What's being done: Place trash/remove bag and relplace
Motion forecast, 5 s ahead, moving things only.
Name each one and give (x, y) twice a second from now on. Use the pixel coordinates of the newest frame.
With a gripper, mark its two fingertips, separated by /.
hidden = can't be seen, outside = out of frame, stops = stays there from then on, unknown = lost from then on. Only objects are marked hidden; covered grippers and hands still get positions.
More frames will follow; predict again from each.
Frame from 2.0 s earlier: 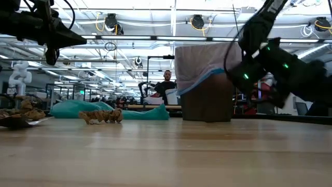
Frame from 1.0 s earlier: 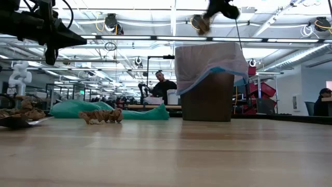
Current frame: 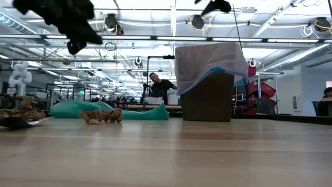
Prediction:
crinkled brown paper strip: (101, 116) (101, 116) (105, 115) (160, 32) (199, 28) hidden hidden hidden hidden hidden hidden
robot's left gripper: (104, 40)/(104, 40) (104, 88)/(108, 83) (105, 118)/(111, 115) (163, 27)/(163, 27) (200, 24)/(200, 24) (208, 32)/(210, 26) outside outside outside stops
robot's right gripper: (195, 3)/(202, 14) outside outside outside outside outside outside outside outside outside outside

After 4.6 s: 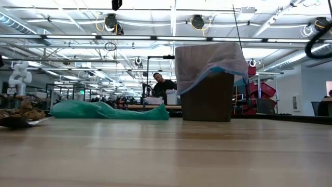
robot's left gripper: outside outside outside outside outside outside outside outside (67, 13)/(67, 13) (41, 73)/(44, 73) (22, 103)/(29, 106)
robot's right gripper: outside outside outside outside outside (211, 26)/(211, 26) (215, 45)/(219, 47) (206, 39)/(215, 45) (201, 16)/(208, 26) (204, 6)/(209, 17) (203, 6)/(209, 17)

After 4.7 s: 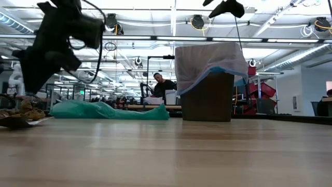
crumpled brown paper wad: (29, 112) (25, 110) (21, 109) (19, 109) (19, 109) (18, 109) (26, 108) (28, 108) (39, 108) (53, 108) (78, 94)
robot's left gripper: (28, 84)/(33, 85) (27, 113)/(33, 115) (65, 81)/(65, 81) (37, 73)/(44, 77) (15, 78)/(22, 83) (18, 86)/(23, 92) (52, 113)/(53, 113) (70, 74)/(70, 74) (32, 76)/(36, 78) (17, 109)/(28, 112) (67, 102)/(67, 102)
robot's right gripper: (204, 6)/(209, 17) (203, 5)/(209, 17) (202, 3)/(207, 15) (201, 0)/(207, 13) outside/(206, 13) outside/(206, 12) stops

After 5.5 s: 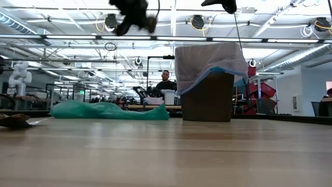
crumpled brown paper wad: (145, 22) (184, 9) (190, 23) (188, 26) (190, 25) hidden hidden hidden hidden hidden hidden
trash bin with white liner: (209, 81) (209, 81) (209, 81) (209, 81) (209, 81) (209, 81) (209, 81) (209, 81) (208, 81) (207, 78) (205, 74)
robot's left gripper: (156, 26)/(156, 26) (195, 8)/(196, 8) (200, 13)/(204, 0) (199, 13)/outside (201, 8)/outside (201, 8)/outside (200, 8)/outside (186, 1)/outside (146, 14)/(146, 14) (108, 10)/(108, 9) outside
robot's right gripper: outside/(201, 5) outside outside outside/(203, 6) (195, 8)/(201, 16) (197, 11)/(197, 11) (202, 10)/(202, 10) (208, 26)/(210, 28) (198, 36)/(202, 39) (192, 41)/(193, 42) (183, 14)/(184, 18)

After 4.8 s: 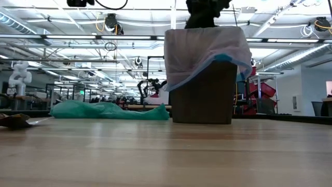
brown and white cardboard scrap: (19, 122) (19, 122) (19, 122) (19, 122) (18, 119) (22, 120) (30, 120) (33, 120) stops
robot's left gripper: outside outside outside outside outside outside/(1, 109) (9, 101)/(9, 101) (20, 84)/(40, 78) (21, 71)/(28, 66) (11, 88)/(7, 84) (13, 113)/(8, 115)
robot's right gripper: (186, 28)/(187, 29) outside/(193, 5) outside outside/(203, 0) stops

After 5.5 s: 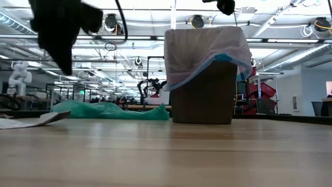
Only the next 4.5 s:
brown and white cardboard scrap: (34, 122) (34, 122) (34, 122) (36, 118) (64, 87) (136, 15) hidden hidden hidden hidden
robot's left gripper: (72, 65)/(72, 64) (65, 55)/(70, 53) (59, 92)/(73, 92) (66, 110)/(74, 113) (94, 81)/(94, 81) outside (190, 3)/(190, 3) (178, 2)/outside outside (7, 46)/(7, 46)
robot's right gripper: outside/(204, 1) outside outside outside outside outside outside outside stops

